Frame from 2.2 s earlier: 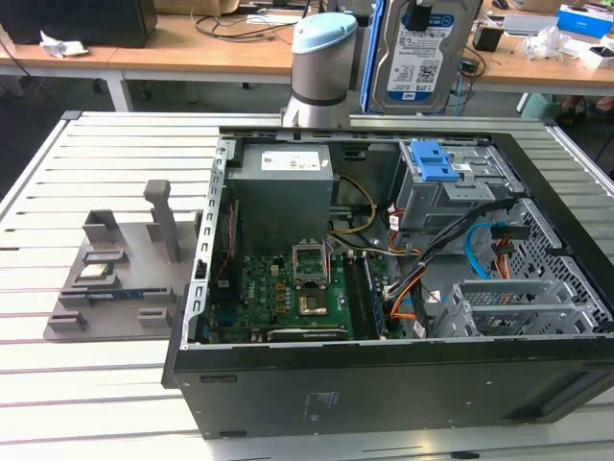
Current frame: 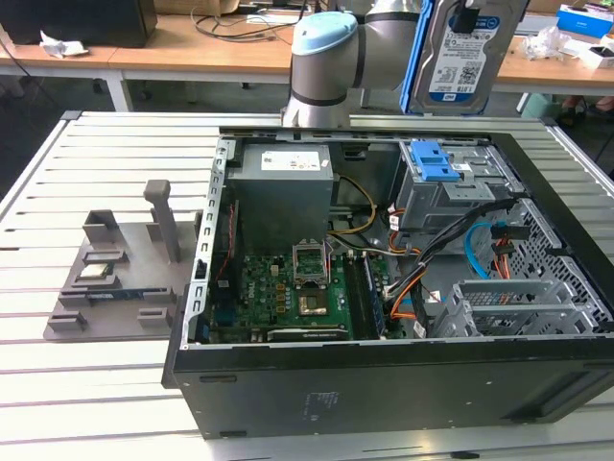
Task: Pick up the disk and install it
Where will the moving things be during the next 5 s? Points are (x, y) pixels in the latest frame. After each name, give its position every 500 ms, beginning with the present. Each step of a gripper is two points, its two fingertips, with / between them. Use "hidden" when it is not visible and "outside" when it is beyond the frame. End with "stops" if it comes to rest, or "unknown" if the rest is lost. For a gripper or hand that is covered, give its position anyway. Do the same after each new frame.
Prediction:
hard disk in blue caddy: (463, 52) (466, 54) (468, 56) (471, 58) (474, 61) (477, 64) (480, 68) (483, 70) (485, 73) (488, 76) (490, 79)
gripper: (454, 21)/(462, 29) (455, 23)/(464, 31) (457, 26)/(466, 34) (460, 28)/(469, 37) (463, 31)/(472, 40) (465, 33)/(474, 43) (468, 37)/(477, 46) (470, 40)/(480, 50) (472, 42)/(483, 52) (476, 46)/(486, 57) (479, 49)/(489, 60)

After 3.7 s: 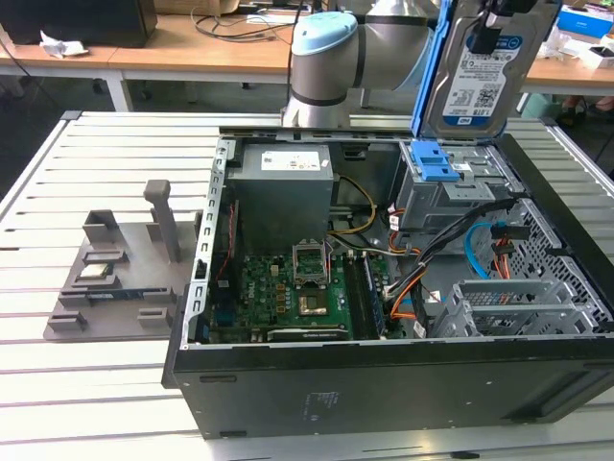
hard disk in blue caddy: (484, 71) (486, 74) (489, 77) (491, 80) (494, 83) (497, 86) (500, 90) (504, 93) (507, 96) (513, 101) (517, 106)
gripper: (471, 41)/(481, 51) (473, 43)/(484, 54) (477, 48)/(488, 58) (480, 50)/(490, 61) (483, 54)/(494, 65) (485, 56)/(496, 68) (487, 59)/(499, 71) (490, 63)/(502, 75) (494, 66)/(506, 79) (497, 71)/(510, 84) (501, 75)/(514, 89)

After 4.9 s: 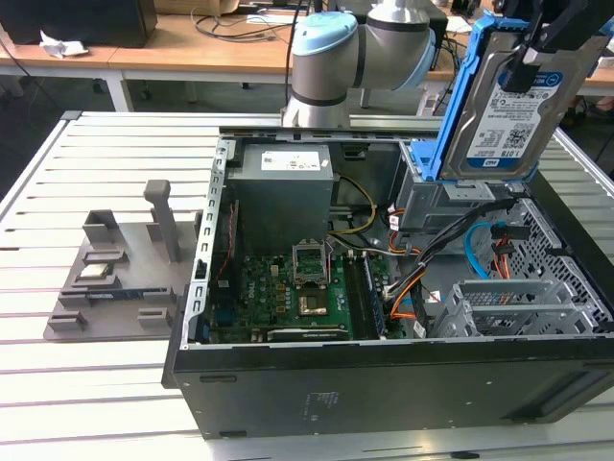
hard disk in blue caddy: (516, 105) (522, 111) (527, 116) (531, 120) (535, 124) (539, 129) (545, 135) (551, 143) (557, 150) (564, 158) (570, 166)
gripper: (500, 74)/(514, 88) (505, 80)/(519, 94) (510, 85)/(525, 100) (514, 90)/(529, 105) (517, 93)/(532, 109) (521, 98)/(536, 114) (527, 104)/(543, 121) (533, 111)/(550, 129) (540, 119)/(558, 138) (545, 125)/(564, 145) (550, 131)/(570, 151)

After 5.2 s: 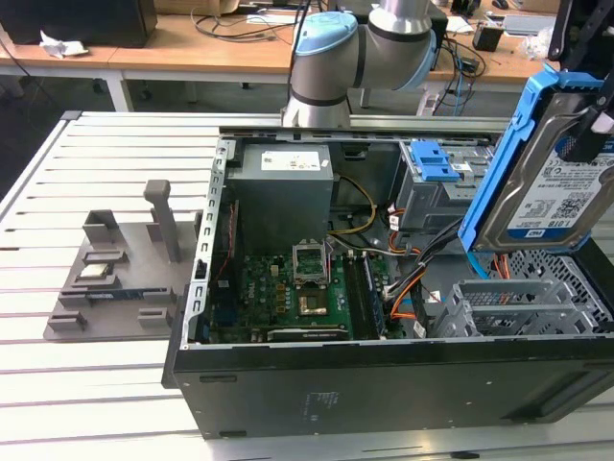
hard disk in blue caddy: (572, 169) (570, 176) (571, 182) (574, 186) (576, 188) (578, 191) (580, 193) (581, 195) (579, 199) (577, 203) (573, 208)
gripper: (552, 133)/(572, 153) (555, 140)/(575, 161) (552, 149)/(571, 170) (556, 152)/(576, 174) (560, 153)/(580, 175) (562, 155)/(582, 176) (563, 157)/(583, 179) (564, 160)/(583, 182) (562, 164)/(581, 185) (559, 169)/(578, 191) (554, 177)/(573, 199)

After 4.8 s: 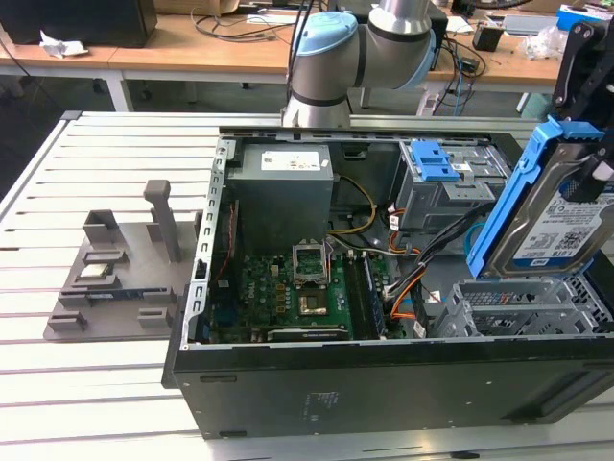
hard disk in blue caddy: (575, 206) (571, 211) (571, 215) (572, 216) (574, 217) (574, 217) (572, 219) (568, 225) (564, 231) (559, 237) (555, 244)
gripper: (557, 173)/(575, 195) (553, 179)/(571, 201) (554, 183)/(572, 205) (556, 185)/(574, 207) (557, 186)/(575, 207) (557, 186)/(575, 207) (557, 186)/(575, 207) (554, 191)/(571, 213) (550, 197)/(566, 218) (544, 206)/(559, 228) (539, 214)/(553, 236)

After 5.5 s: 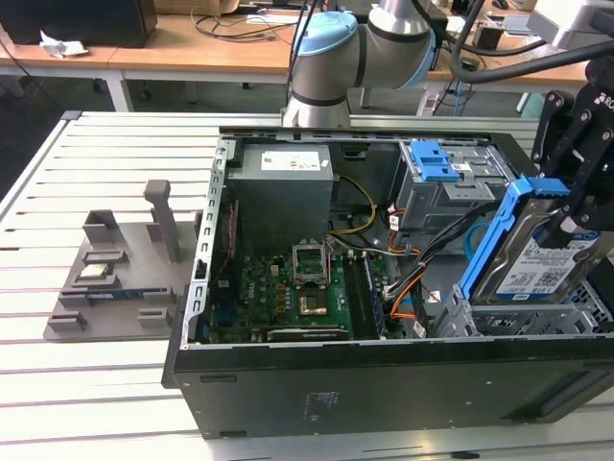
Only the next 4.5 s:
hard disk in blue caddy: (552, 249) (548, 254) (545, 259) (542, 264) (541, 265) (512, 301) (493, 324) stops
gripper: (535, 219)/(549, 241) (531, 225)/(545, 246) (528, 230)/(541, 251) (525, 235)/(537, 256) (523, 237)/(535, 259) (523, 237)/(535, 259) (521, 234)/(537, 262) (525, 243)/(532, 254) (528, 248)/(529, 249) (528, 248)/(529, 249)

